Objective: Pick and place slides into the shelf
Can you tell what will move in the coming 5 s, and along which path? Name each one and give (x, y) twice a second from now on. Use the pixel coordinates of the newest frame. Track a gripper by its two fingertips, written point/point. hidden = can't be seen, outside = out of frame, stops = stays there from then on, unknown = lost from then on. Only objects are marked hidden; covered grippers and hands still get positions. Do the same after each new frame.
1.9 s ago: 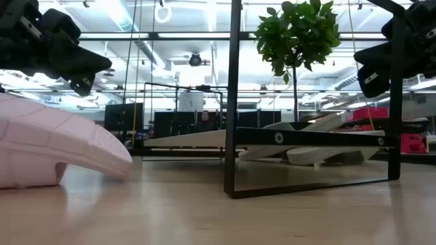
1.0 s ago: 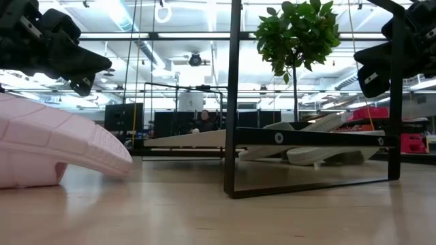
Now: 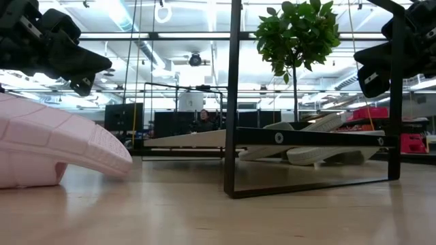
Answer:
robot's left gripper: (111, 66)/(109, 63) (110, 65)/(109, 64) (111, 66)/(109, 63) (110, 65)/(109, 63) (110, 65)/(109, 64) (111, 66)/(109, 63) (119, 64)/(119, 62) (122, 32)/(121, 30) (121, 24)/(121, 21) (128, 12)/(126, 0) outside
robot's right gripper: (357, 56)/(356, 57) (357, 56)/(356, 57) (357, 56)/(356, 57) (357, 56)/(356, 57) (357, 56)/(356, 57) (357, 56)/(356, 57) (349, 57)/(348, 59) (339, 18)/(339, 19) (346, 27)/(346, 30) (360, 52)/(362, 60) (348, 69)/(360, 83)

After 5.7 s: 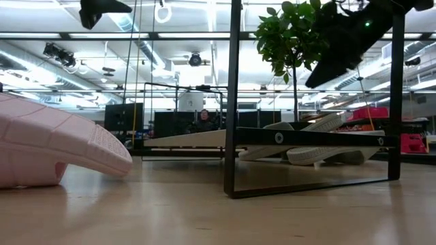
white slide sandal: (291, 138) (291, 138) (291, 138) (291, 138) (291, 138) (291, 138) (292, 108) (293, 77) (292, 52) (283, 45) (274, 37)
robot's left gripper: (132, 11)/outside (132, 11)/outside (132, 11)/outside (131, 14)/outside (131, 14)/outside (131, 14)/(132, 0) (130, 15)/(131, 2) (130, 16)/(131, 2) (130, 16)/(130, 4) (133, 8)/outside outside
robot's right gripper: (306, 87)/(308, 87) (298, 111)/(291, 100) (281, 118)/(274, 107) (300, 107)/(302, 102) (288, 127)/(286, 120) (282, 129)/(280, 123) (278, 137)/(277, 132) (277, 108)/(277, 108) (291, 56)/(291, 56) (307, 46)/(308, 46) (292, 49)/(293, 50)

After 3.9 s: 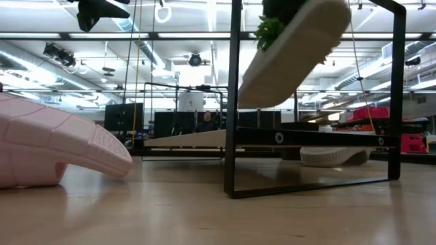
white slide sandal: (294, 53) (285, 46) (276, 39) (258, 44) (238, 52) (230, 56) (229, 55) (227, 53) (226, 50) (226, 42) (228, 25)
robot's left gripper: (130, 16)/(130, 4) (131, 14)/(131, 2) outside outside outside outside outside outside outside outside outside
robot's right gripper: (285, 66)/(285, 66) (310, 44)/(310, 44) (297, 50)/(298, 50) (285, 47)/(286, 48) (265, 69)/(266, 69) (256, 67)/(257, 67) (256, 65)/(256, 66) (253, 61)/(254, 61) (252, 56)/(253, 57) (249, 43)/(257, 51) outside/(270, 19)

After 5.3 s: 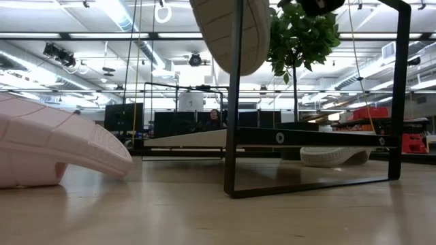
white slide sandal: (230, 17) (270, 7) (279, 6) (248, 16) (242, 31) (261, 50) (281, 68) (287, 73) (286, 91) (285, 99) (283, 104)
robot's left gripper: outside outside outside outside outside outside (216, 26)/(212, 35) (220, 31)/(217, 38) (219, 71)/(214, 80) (224, 73)/(205, 102) (217, 91)/(192, 122)
robot's right gripper: outside/(284, 7) outside outside outside outside outside stops

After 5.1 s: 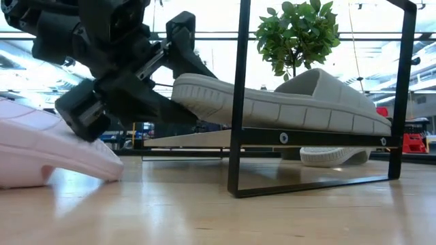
robot's left gripper: (216, 90)/(189, 120) (212, 75)/(178, 96) (188, 66)/(150, 77) outside outside outside outside outside outside stops
robot's right gripper: outside outside outside outside/(377, 13) (380, 66)/(403, 83) (368, 78)/(384, 96) (365, 90)/(382, 107) (365, 113)/(385, 125) (359, 118)/(379, 127) (344, 118)/(361, 129) (347, 130)/(365, 141)

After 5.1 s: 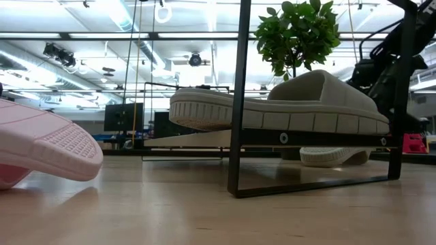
white slide sandal: (337, 149) (357, 142) (376, 136) (392, 131) hidden hidden hidden hidden hidden hidden hidden
robot's right gripper: (346, 131)/(364, 142) (345, 137)/(359, 147) (353, 131)/(355, 133) (384, 80)/(386, 82) outside outside outside outside outside outside outside

